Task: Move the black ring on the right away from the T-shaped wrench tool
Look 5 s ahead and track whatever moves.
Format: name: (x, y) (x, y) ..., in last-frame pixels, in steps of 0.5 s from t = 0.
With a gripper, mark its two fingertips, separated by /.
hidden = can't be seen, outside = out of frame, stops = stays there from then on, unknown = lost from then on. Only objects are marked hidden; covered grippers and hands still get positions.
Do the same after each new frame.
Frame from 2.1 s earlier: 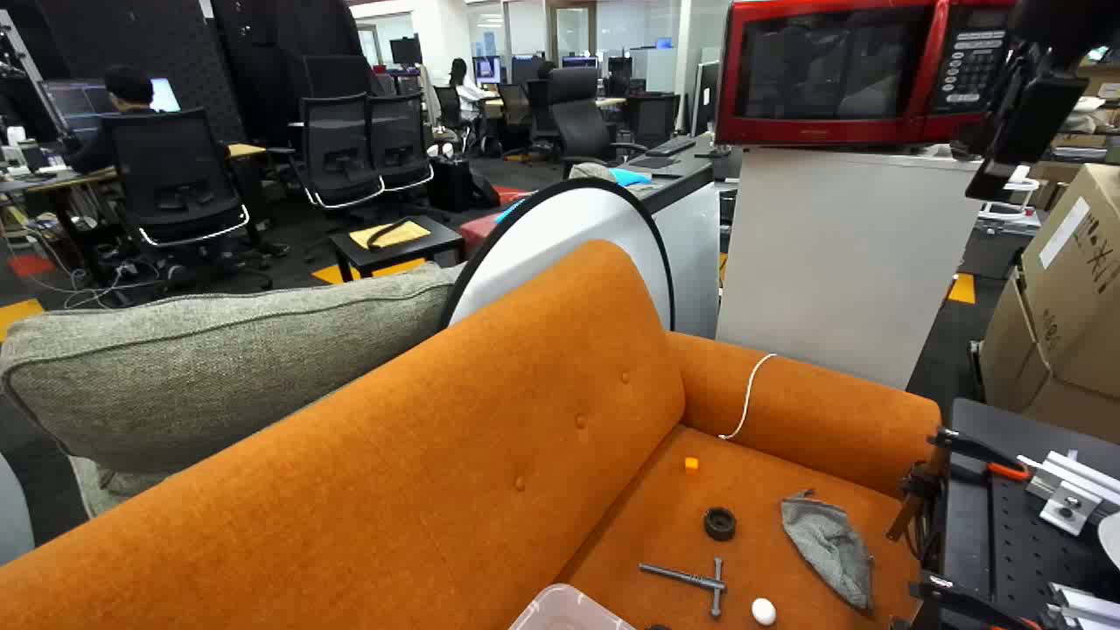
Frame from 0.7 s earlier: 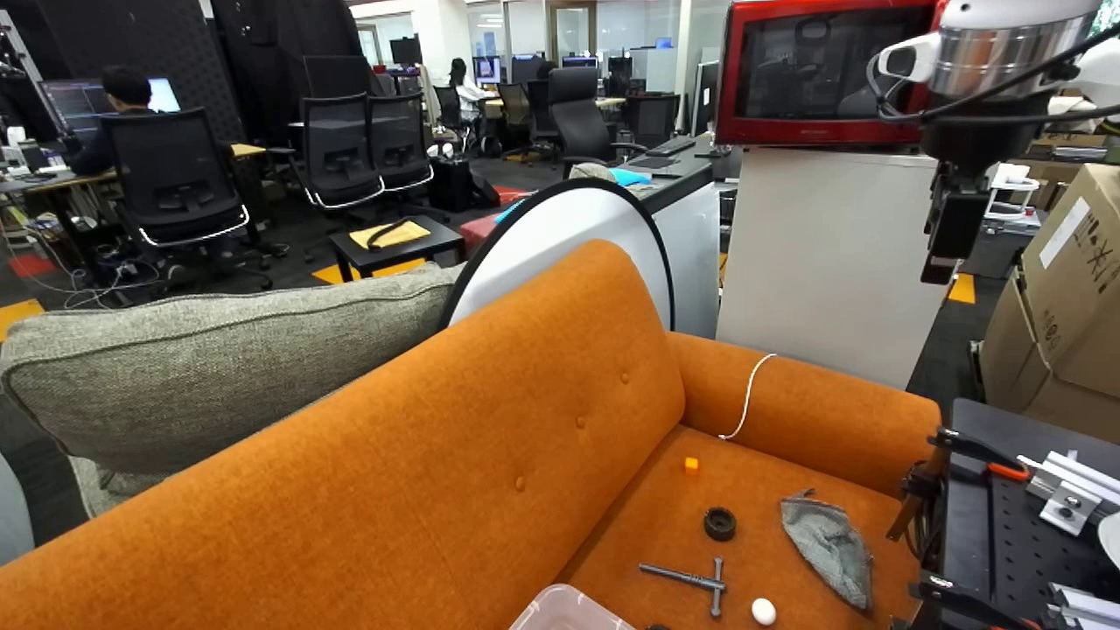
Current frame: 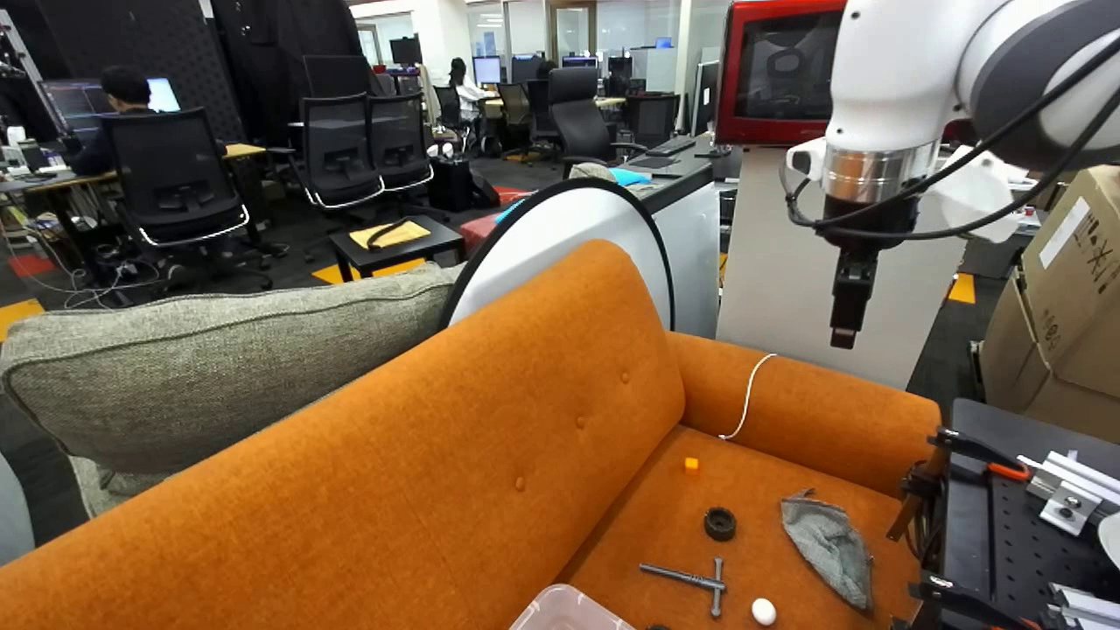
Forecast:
gripper: (848, 300)/(841, 344) (834, 319)/(824, 363) (833, 323)/(822, 366) (794, 364)/(771, 396) (784, 379)/(759, 410) (785, 380)/(760, 411) (767, 417)/(738, 444) (758, 463)/(729, 490) (754, 462)/(724, 488) (738, 471)/(707, 494) (729, 500)/(698, 520)

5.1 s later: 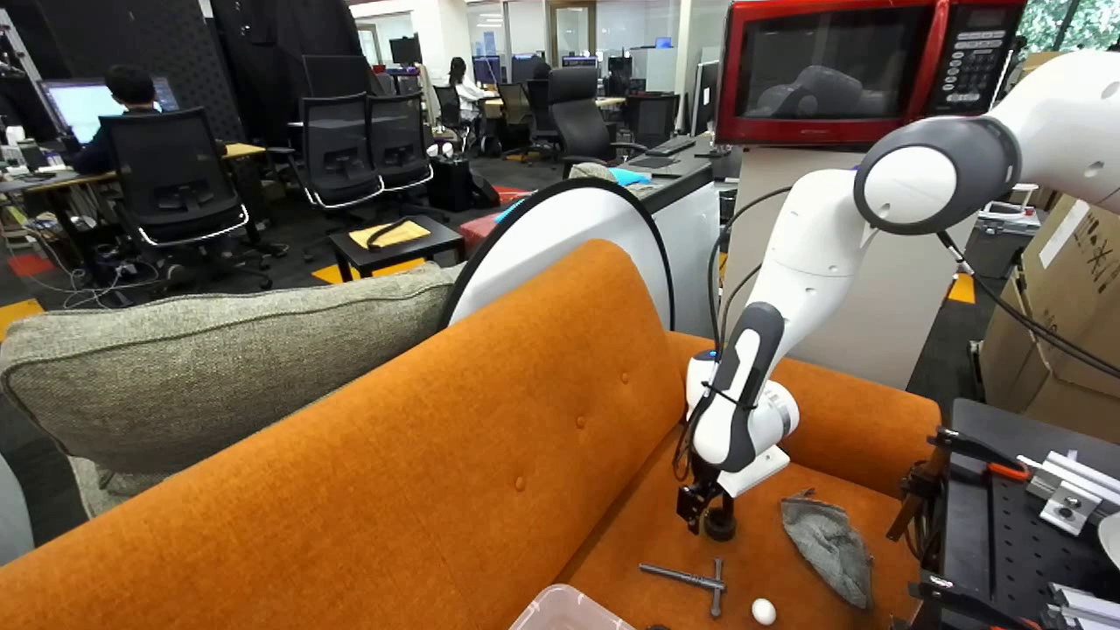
black ring: (719, 523) (718, 524) (714, 524) (712, 519) (715, 505) (718, 491) (726, 486) (736, 486) (745, 486) stops
gripper: (727, 508)/(696, 528) (719, 517)/(687, 536) (712, 521)/(693, 531) (707, 522)/(701, 525) (705, 511)/(699, 514) (710, 485)/(704, 486) (713, 486)/(707, 486) (718, 483)/(711, 482) (739, 482)/(733, 479) (737, 481)/(730, 478) (744, 475)/(738, 471)

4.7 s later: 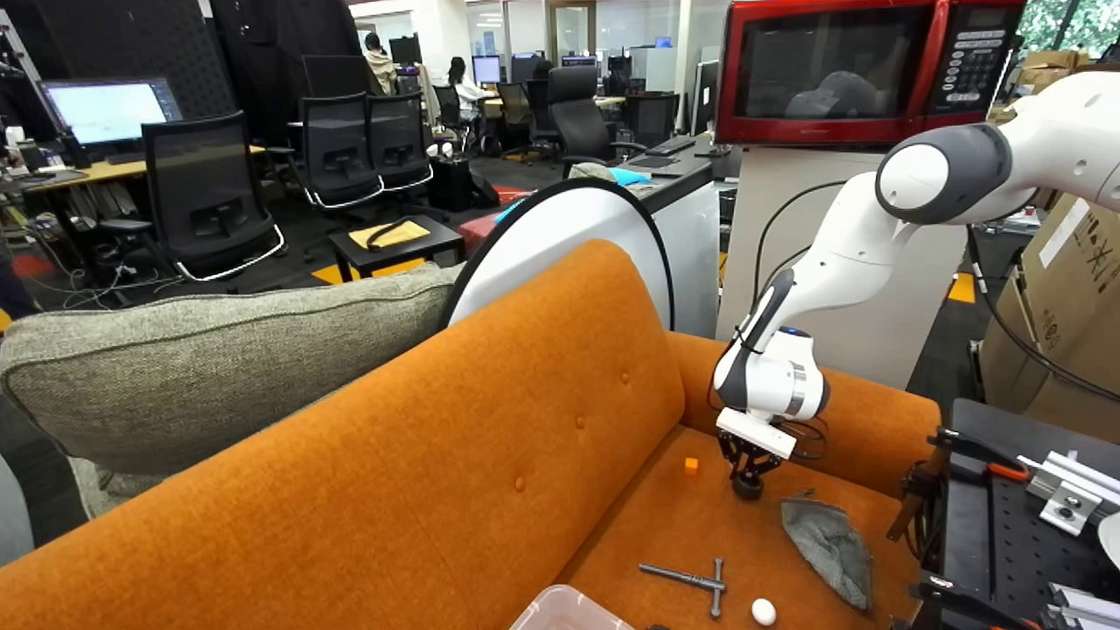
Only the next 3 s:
gripper: (742, 479)/(735, 476) (741, 470)/(736, 465) (757, 469)/(752, 464) (760, 471)/(755, 465) (762, 475)/(743, 454) (769, 474)/(739, 446) (775, 473)/(743, 446)

